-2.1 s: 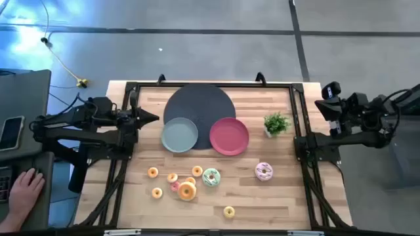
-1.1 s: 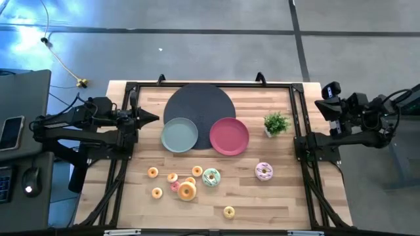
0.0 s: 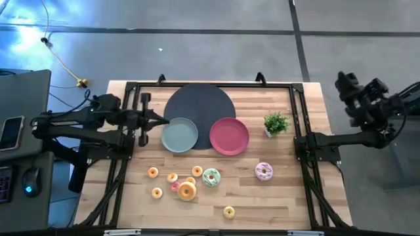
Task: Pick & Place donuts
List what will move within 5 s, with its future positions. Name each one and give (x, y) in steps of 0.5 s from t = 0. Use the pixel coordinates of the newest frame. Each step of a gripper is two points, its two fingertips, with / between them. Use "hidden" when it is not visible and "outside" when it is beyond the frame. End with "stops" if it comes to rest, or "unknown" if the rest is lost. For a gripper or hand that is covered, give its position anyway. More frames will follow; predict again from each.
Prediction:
large lilac iced donut: (264, 171) (264, 171) (264, 171) (264, 171) (264, 171) (263, 171) (263, 172) (261, 169) (249, 155) (242, 139) (239, 135)
robot's right gripper: (339, 72)/(339, 72) (306, 86)/(306, 86) (264, 126)/(265, 124) (267, 162)/(270, 160) (278, 174)/(284, 171) (268, 170)/(277, 167) (263, 172)/(270, 169) (265, 170)/(267, 169) (250, 148)/(251, 148) (244, 132)/(244, 132) (236, 138)/(237, 138)

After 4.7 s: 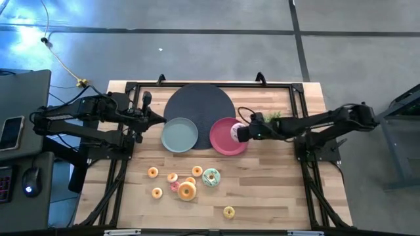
large lilac iced donut: (240, 132) (239, 137) (238, 143) (237, 144) (235, 139) (233, 135) (232, 134) (230, 134) (235, 138) (240, 143) (240, 143)
robot's left gripper: (167, 120)/(167, 120) (167, 120)/(167, 120) (167, 120)/(167, 120) (167, 120)/(167, 120) (167, 120)/(167, 120) (178, 120)/(178, 120) (218, 131)/(218, 131) (229, 134)/(229, 134) (230, 138)/(230, 138) (228, 138)/(228, 138) (215, 143)/(215, 143)
robot's right gripper: (241, 133)/(241, 133) (236, 141)/(237, 141) (235, 143)/(239, 142) (236, 143)/(240, 142) (233, 139)/(237, 138) (236, 133)/(240, 131) (235, 135)/(239, 133) (232, 134)/(237, 133) (229, 135)/(233, 134) (230, 136)/(240, 134) (231, 148)/(238, 143)

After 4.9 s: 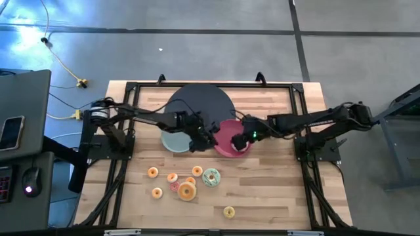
large green iced donut: (211, 177) (211, 177) (211, 177) (211, 177) (211, 177) (211, 178) (211, 176) (212, 167) (220, 145) (227, 127) (229, 128)
robot's left gripper: (217, 144)/(217, 144) (198, 141)/(198, 141) (188, 152)/(188, 152) (184, 166)/(184, 166) (182, 168)/(182, 168) (182, 167)/(182, 167) (183, 165)/(183, 165) (183, 165)/(183, 165) (186, 157)/(186, 157) (185, 151)/(185, 151) (185, 150)/(185, 150)
robot's right gripper: (230, 143)/(238, 139) (232, 160)/(239, 154) (224, 170)/(231, 166) (216, 174)/(225, 169) (212, 175)/(221, 170) (211, 179)/(220, 175) (216, 177)/(221, 174) (216, 166)/(217, 166) (228, 131)/(230, 130) (232, 127)/(233, 126) (236, 127)/(242, 123)

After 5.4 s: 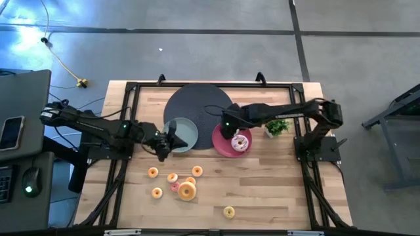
large white and orange donut: (187, 191) (187, 191) (187, 191) (187, 191) (187, 190) (191, 184) (196, 177) hidden hidden hidden (216, 175)
small pink donut: (175, 187) (175, 187) (175, 187) (175, 187) hidden hidden hidden hidden (175, 177) stops
robot's left gripper: (187, 147)/(187, 147) (173, 178)/(173, 178) (170, 191)/(170, 191) (177, 202)/(177, 202) (183, 194)/(183, 194) (188, 189)/(188, 189) (192, 161)/(192, 161) (191, 160)/(191, 160) stops
robot's right gripper: (229, 129)/(237, 123) (201, 171)/(207, 165) (193, 192)/(199, 187) (191, 193)/(197, 188) (187, 193)/(193, 188) (192, 192)/(193, 190) (200, 160)/(201, 160) (220, 154)/(221, 153) (225, 170)/(227, 165) (220, 176)/(224, 168) (216, 174)/(223, 170)

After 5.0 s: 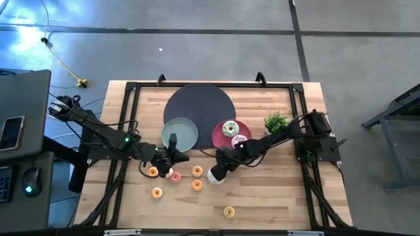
large white and orange donut: (216, 175) (216, 176) (213, 178) (213, 166) (225, 140) (225, 139) (224, 140) hidden hidden (224, 140) (224, 140)
robot's left gripper: (189, 159)/(189, 159) (188, 159)/(188, 159) (188, 157)/(188, 157) (188, 158)/(188, 158) (188, 158)/(188, 158) (188, 158)/(188, 158) (188, 158)/(188, 158) (188, 158)/(188, 158) (180, 153)/(180, 153) (178, 154)/(178, 154) (178, 156)/(178, 156)
robot's right gripper: (216, 174)/(223, 170) (218, 175)/(223, 171) (218, 177)/(221, 175) (213, 166)/(214, 165) (232, 138)/(232, 138) (225, 139)/(227, 138) (225, 139)/(232, 137) (222, 137)/(230, 129) (222, 171)/(225, 160) (235, 208)/(235, 196) (229, 212)/(232, 200)

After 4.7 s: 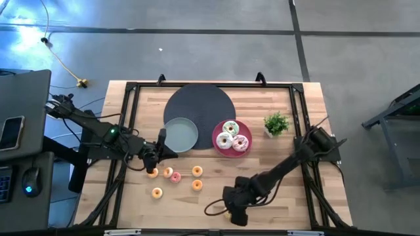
robot's left gripper: (178, 156)/(178, 156) (178, 156)/(178, 156) (178, 156)/(178, 156) (177, 157)/(177, 157) (177, 157)/(177, 157) (176, 159)/(176, 159) (166, 162)/(166, 162) (168, 151)/(168, 151) (175, 132)/(175, 132) stops
robot's right gripper: (233, 212)/(235, 200) (229, 212)/(232, 200) (230, 216)/(231, 207) (229, 214)/(230, 206) (226, 209)/(228, 202) (217, 191)/(218, 189) (197, 144)/(198, 143) (187, 136)/(188, 135) (190, 136)/(192, 135) (191, 140)/(192, 138) (192, 134)/(195, 130)

